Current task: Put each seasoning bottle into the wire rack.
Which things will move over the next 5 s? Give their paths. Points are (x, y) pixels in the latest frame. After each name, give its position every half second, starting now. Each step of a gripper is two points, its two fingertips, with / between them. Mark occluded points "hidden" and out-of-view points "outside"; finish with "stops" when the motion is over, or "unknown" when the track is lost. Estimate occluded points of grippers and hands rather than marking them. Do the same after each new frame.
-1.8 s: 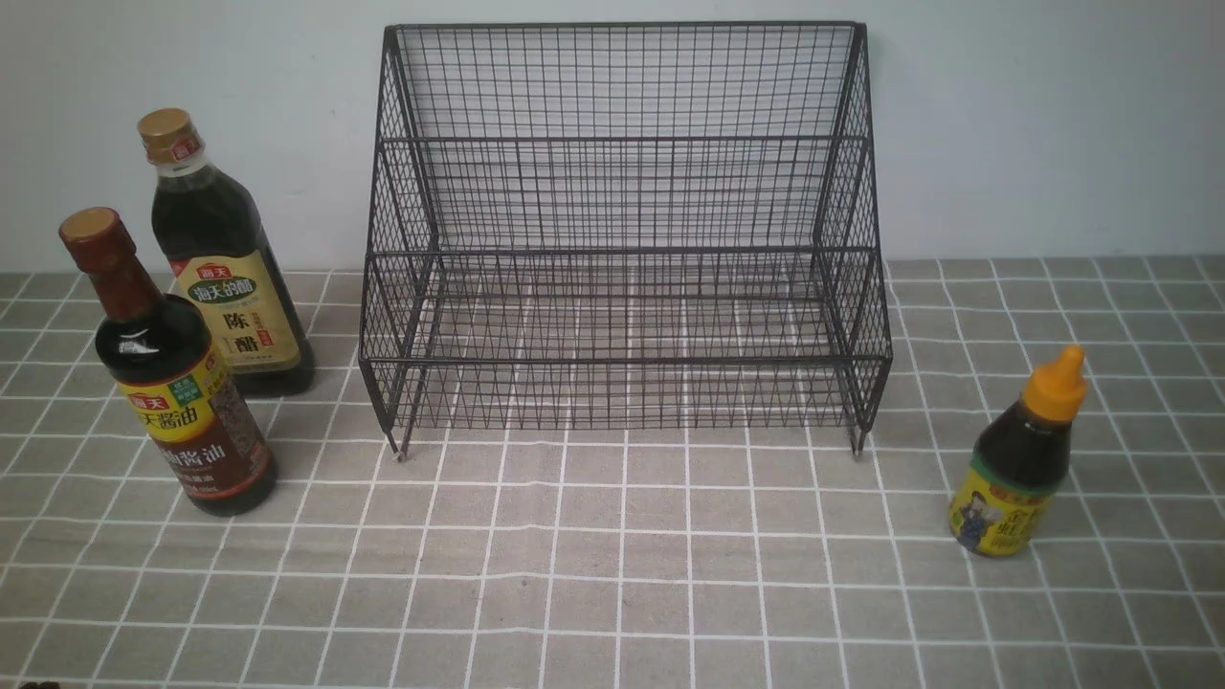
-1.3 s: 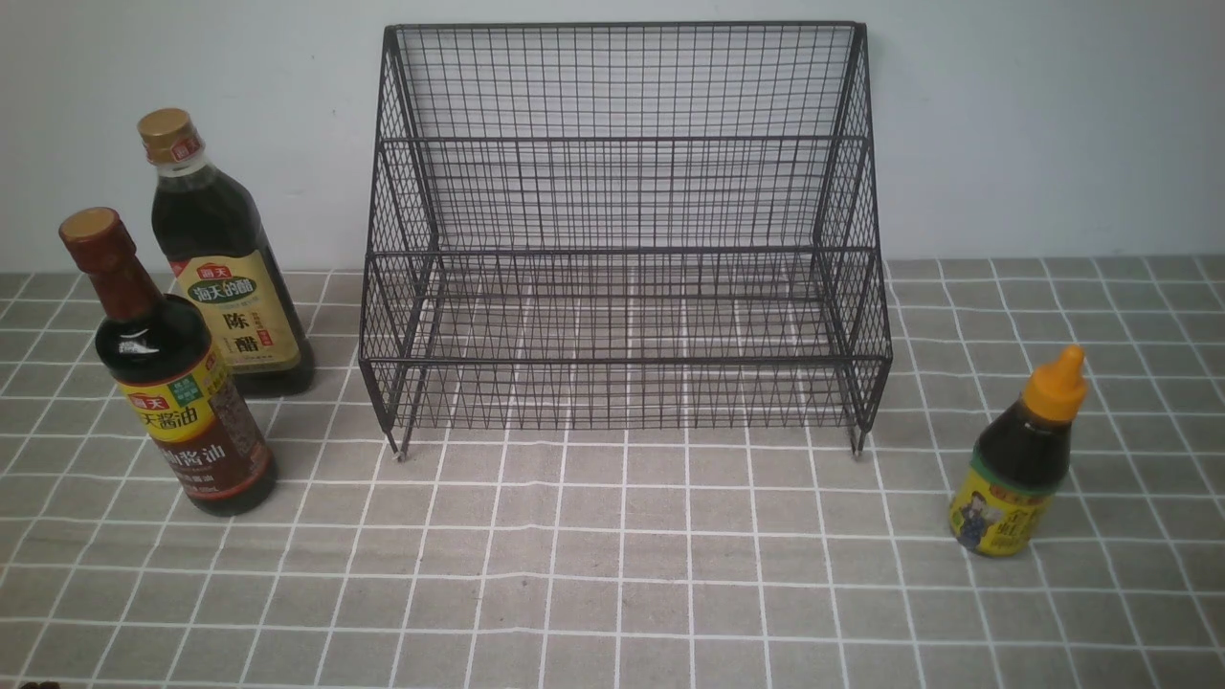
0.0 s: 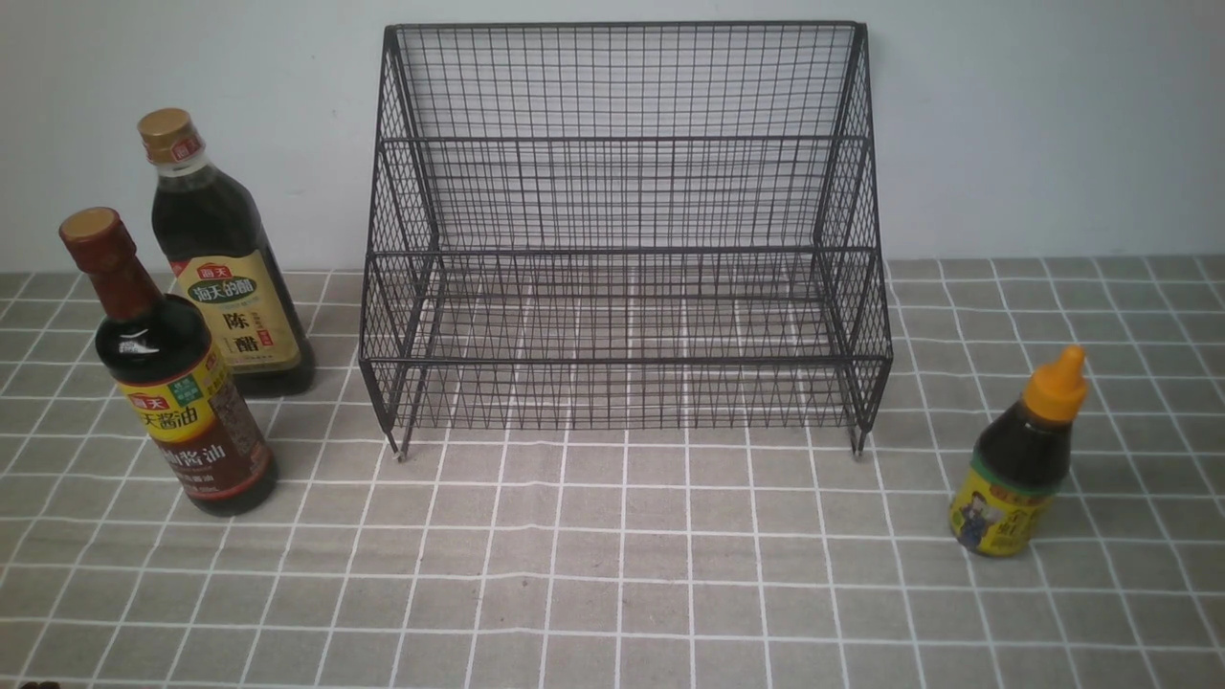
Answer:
small orange-capped sauce bottle: (1016, 461) (1016, 461) (1016, 461) (1032, 444) (875, 197) (806, 283) (779, 311) stops
robot's right gripper: outside outside (1056, 377)/(1131, 372) (1038, 393)/(1085, 387) (906, 120)/(955, 103) (792, 235)/(832, 220) (773, 269)/(841, 249) outside outside outside outside

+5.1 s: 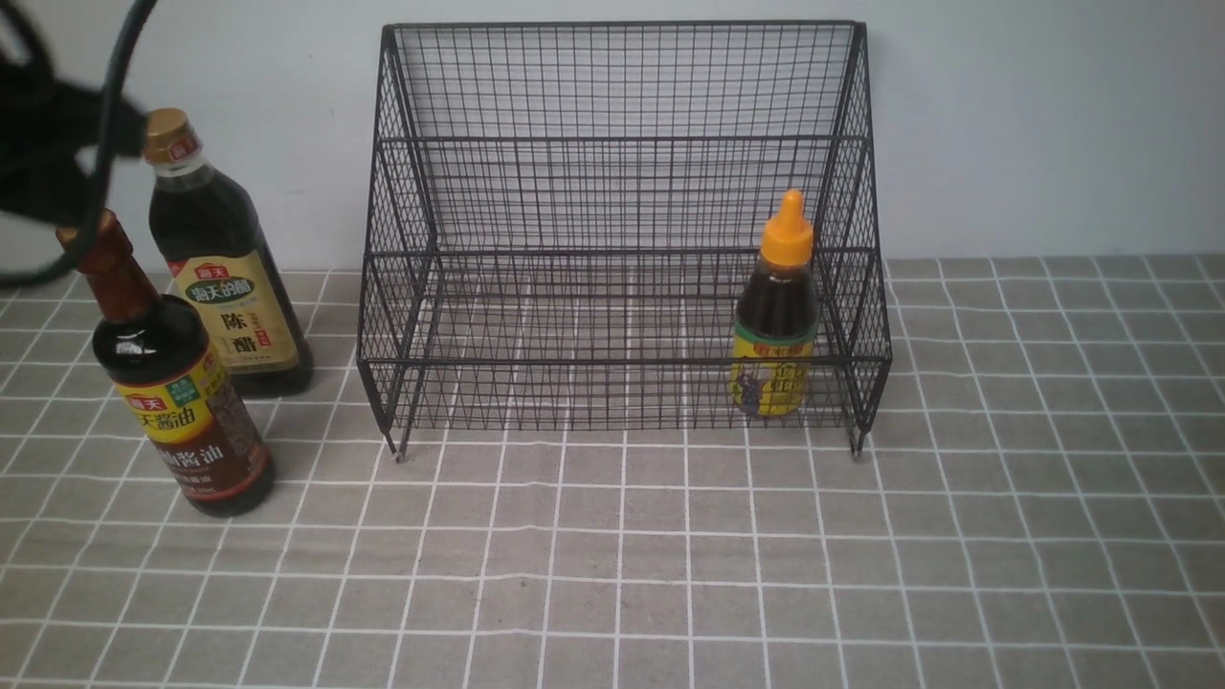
red-necked soy sauce bottle: (176, 377) (176, 377) (176, 377) (163, 359) (149, 340) (191, 290) (276, 218) (370, 209) (438, 259) (474, 268) (488, 272)
robot's left gripper: (1, 191)/(2, 191) outside/(38, 185) outside/(118, 250) (59, 256)/(122, 261) (16, 233)/(75, 237) (43, 176)/(102, 171) (100, 74)/(155, 61) (232, 47)/(279, 33) (340, 88)/(383, 83) (426, 71)/(488, 71) outside

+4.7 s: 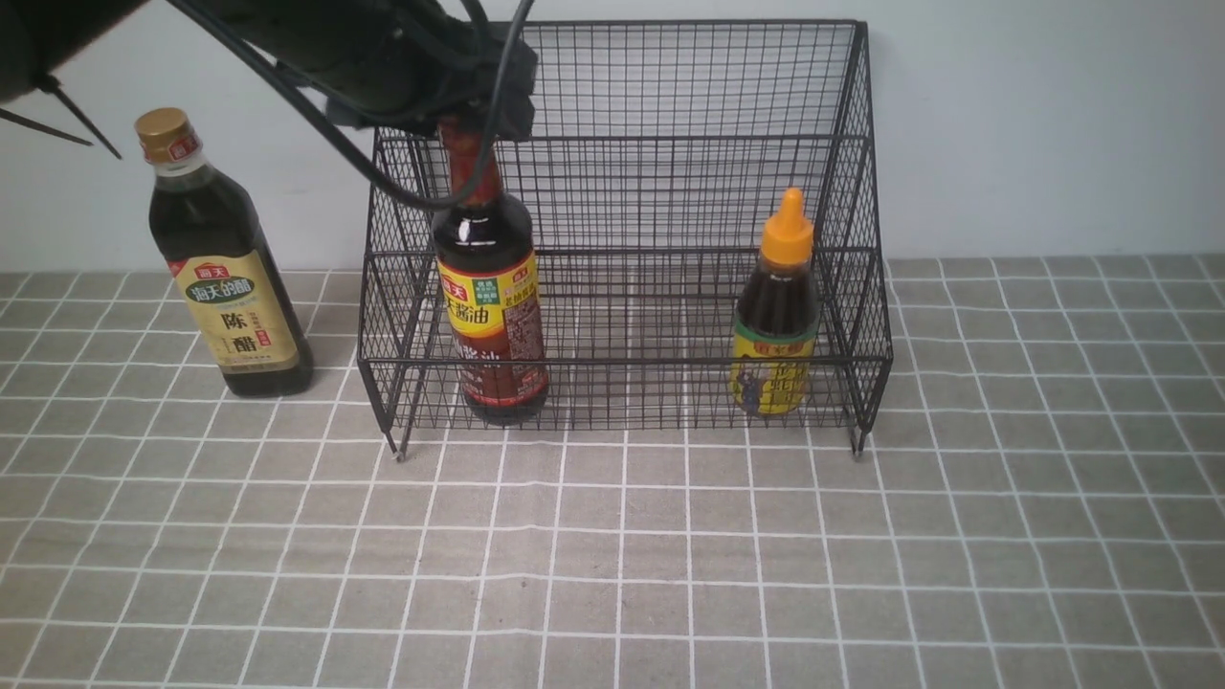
beige-labelled vinegar bottle: (226, 266) (226, 266) (226, 266) (216, 269) (203, 272) (183, 192) (220, 56) (329, 42) (382, 73) (409, 134) (422, 197)
robot's left gripper: (412, 63)/(495, 64) outside (6, 33)/(73, 32) (87, 114)/(194, 113) (121, 127)/(174, 126) (26, 19)/(89, 18) outside outside outside outside (339, 6)/outside

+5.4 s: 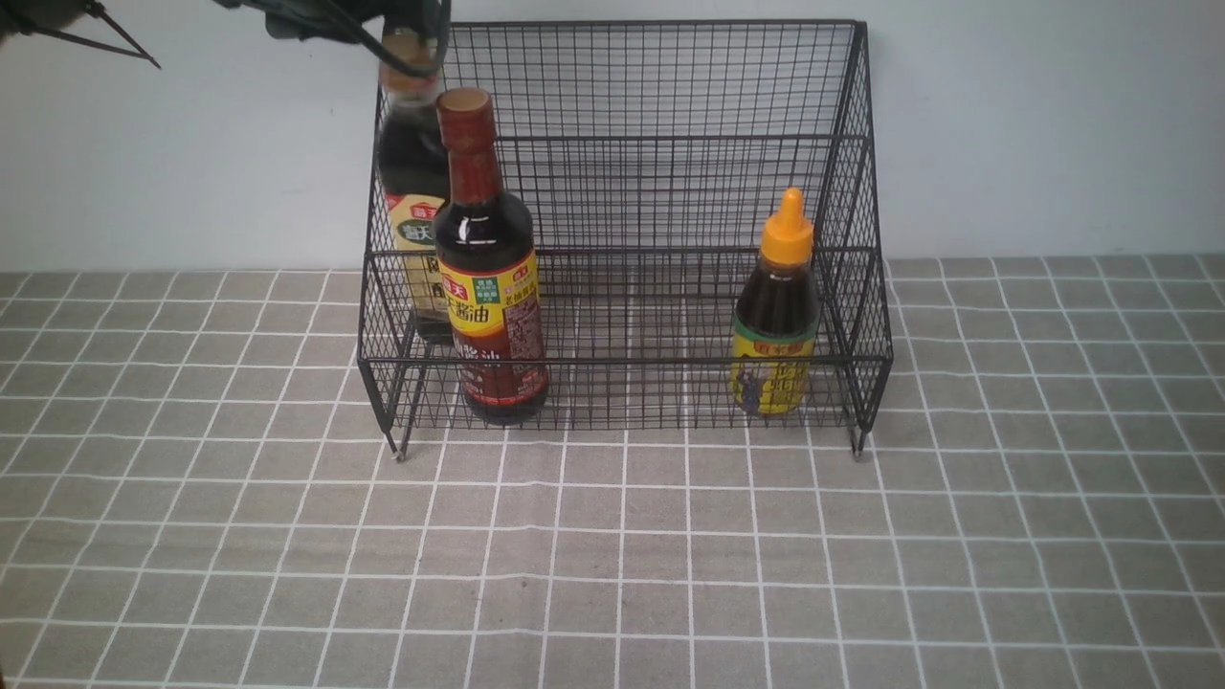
beige-labelled vinegar bottle: (429, 203) (463, 205) stops

